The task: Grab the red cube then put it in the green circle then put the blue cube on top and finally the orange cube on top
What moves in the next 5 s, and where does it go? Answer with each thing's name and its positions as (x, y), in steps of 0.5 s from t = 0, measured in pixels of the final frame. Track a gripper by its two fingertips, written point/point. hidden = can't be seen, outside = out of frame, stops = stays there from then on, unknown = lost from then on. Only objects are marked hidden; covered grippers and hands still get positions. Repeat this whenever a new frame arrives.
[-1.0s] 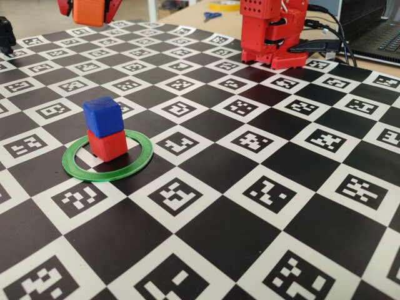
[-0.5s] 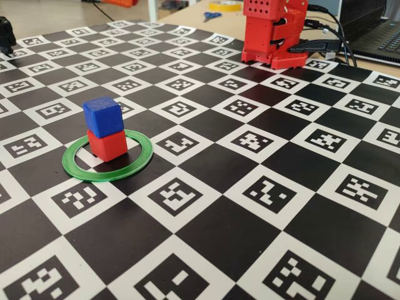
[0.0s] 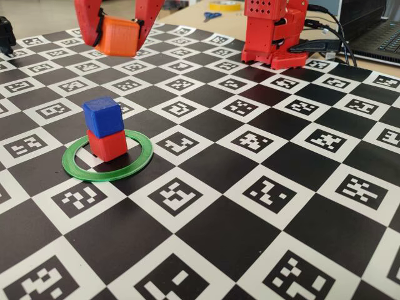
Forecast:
orange cube: (118, 37) (112, 64) (102, 71) (102, 81) (102, 82) (102, 82) (100, 85) (97, 89) stops
red robot gripper: (92, 46)/(137, 51) (87, 75)/(131, 75) (78, 81)/(122, 82) (79, 92)/(122, 91) (79, 93)/(122, 92) (79, 93)/(122, 92) (73, 92)/(121, 92) (55, 88)/(122, 92) (43, 84)/(126, 92) (52, 64)/(134, 76) (68, 24)/(140, 44)

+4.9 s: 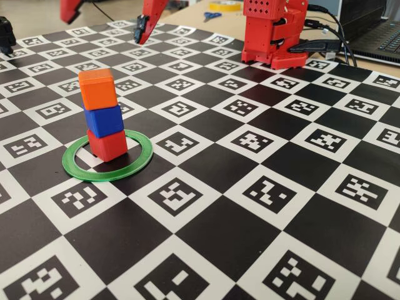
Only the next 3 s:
red robot gripper: (68, 24)/(140, 44) outside outside (208, 38)/(205, 37) (224, 71)/(218, 71) (227, 76)/(221, 77) (226, 76)/(220, 76)

